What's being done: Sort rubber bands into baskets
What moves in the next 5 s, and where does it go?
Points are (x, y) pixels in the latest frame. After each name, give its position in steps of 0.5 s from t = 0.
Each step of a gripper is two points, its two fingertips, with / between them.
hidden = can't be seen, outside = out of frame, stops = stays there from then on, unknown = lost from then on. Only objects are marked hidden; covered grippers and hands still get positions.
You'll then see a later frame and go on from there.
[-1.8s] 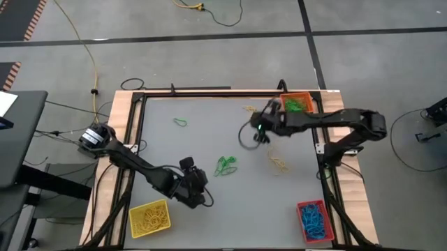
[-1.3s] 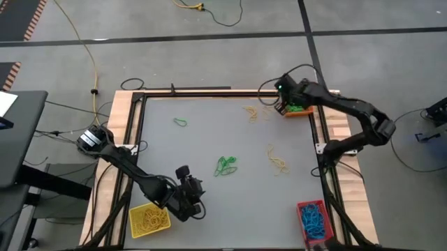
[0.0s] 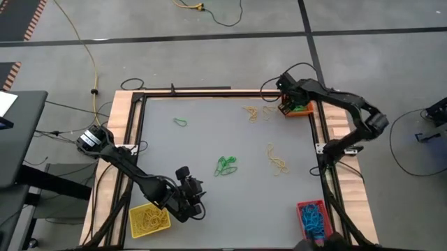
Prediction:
robot's left gripper: (203, 183)/(206, 191) (202, 185)/(204, 194) (200, 190)/(202, 199) (195, 200)/(196, 209) (191, 201)/(192, 210) (181, 167)/(184, 175) (187, 147)/(189, 154) (192, 142)/(194, 150) (175, 129)/(178, 136) (172, 126)/(175, 133) (179, 124)/(182, 130)
robot's right gripper: (292, 103)/(299, 98) (285, 102)/(292, 96) (259, 112)/(265, 104) (231, 132)/(234, 123) (212, 137)/(215, 129) (205, 144)/(207, 135) (209, 156)/(211, 147) (221, 158)/(224, 149) (226, 165)/(229, 155) (231, 180)/(234, 171) (234, 186)/(238, 176)

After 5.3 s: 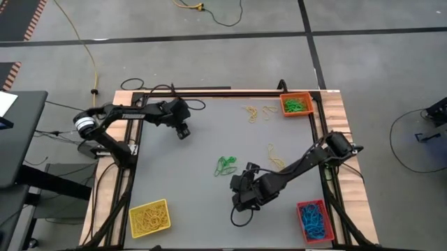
robot's left gripper: (183, 121)/(186, 126) (184, 122)/(186, 126) (194, 128)/(194, 128) (207, 142)/(207, 142) (206, 172)/(206, 172) (206, 178)/(206, 178) (206, 182)/(206, 182) (206, 177)/(206, 179) (200, 176)/(200, 187) (197, 179)/(198, 190) (196, 179)/(198, 189)
robot's right gripper: (236, 187)/(239, 177) (236, 188)/(240, 179) (236, 186)/(240, 176) (226, 176)/(231, 167) (211, 174)/(215, 163) (202, 186)/(204, 174) (202, 181)/(202, 176) (210, 169)/(210, 168) (249, 138)/(249, 137) (265, 112)/(265, 112) (269, 100)/(269, 100)

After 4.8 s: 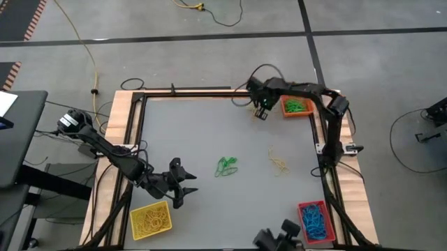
green rubber band: hidden (284, 99) (289, 102) (293, 105) stops
robot's left gripper: (197, 179)/(198, 189) (196, 178)/(198, 188) (196, 177)/(198, 187) (196, 177)/(198, 187) (196, 176)/(198, 186) (202, 179)/(203, 189) (209, 176)/(211, 185) (215, 169)/(217, 177) (216, 168)/(217, 171) (220, 172)/(220, 172) (222, 178)/(222, 178)
robot's right gripper: (268, 106)/(268, 106) (278, 89)/(278, 89) (294, 93)/(294, 92) (294, 95)/(295, 94) (292, 99)/(298, 95) (277, 110)/(285, 103) (258, 138)/(263, 129) (252, 165)/(256, 154) (254, 180)/(258, 169) (244, 189)/(248, 178) (234, 182)/(238, 171)

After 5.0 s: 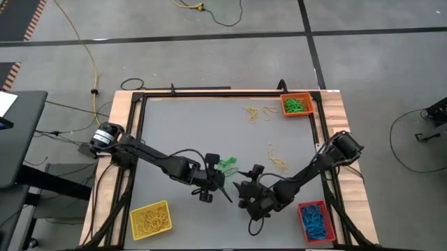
green rubber band: (223, 169) (223, 172) (223, 174) (223, 176) (227, 179) (248, 187) (273, 187) hidden hidden hidden (293, 105)
robot's left gripper: (222, 178)/(222, 178) (222, 182)/(222, 182) (222, 182)/(222, 182) (222, 188)/(222, 188) (221, 185)/(221, 187) (222, 179)/(221, 187) (220, 166)/(219, 175) (220, 156)/(220, 164) (220, 158)/(220, 166) (218, 175)/(218, 183) (216, 183)/(216, 192)
robot's right gripper: (234, 182)/(238, 171) (225, 190)/(227, 178) (223, 189)/(224, 181) (222, 182)/(222, 182) (224, 183)/(224, 183) (242, 182)/(242, 182) (276, 190)/(276, 190) (283, 159)/(283, 159) (288, 125)/(288, 125) (295, 103)/(295, 103) (302, 97)/(303, 97)

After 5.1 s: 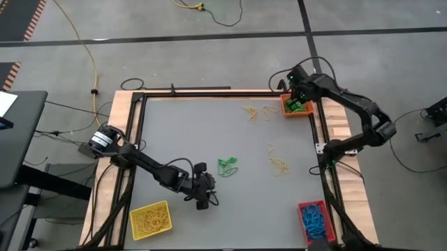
robot's right gripper: (301, 97)/(302, 96) (296, 104)/(302, 99) (280, 110)/(287, 103) (251, 150)/(253, 140) (232, 177)/(233, 166) (225, 172)/(226, 164) (226, 172)/(227, 165) (227, 168)/(227, 168) (229, 160)/(229, 160) (267, 120)/(267, 120) (291, 97)/(292, 97)

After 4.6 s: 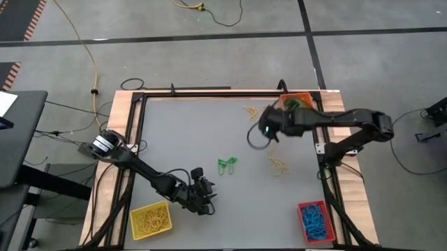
robot's left gripper: (215, 185)/(217, 194) (216, 185)/(218, 194) (216, 186)/(217, 194) (216, 186)/(217, 194) (216, 186)/(217, 195) (215, 187)/(217, 195) (215, 187)/(217, 196) (212, 176)/(215, 184) (216, 171)/(218, 179) (220, 168)/(222, 174) (220, 171)/(220, 171)
robot's right gripper: (274, 113)/(274, 113) (294, 96)/(295, 96) (302, 99)/(303, 99) (301, 99)/(308, 94) (301, 99)/(310, 94) (297, 103)/(305, 98) (291, 106)/(299, 100) (278, 108)/(285, 101) (261, 133)/(267, 124) (257, 156)/(263, 146) (258, 164)/(264, 154)

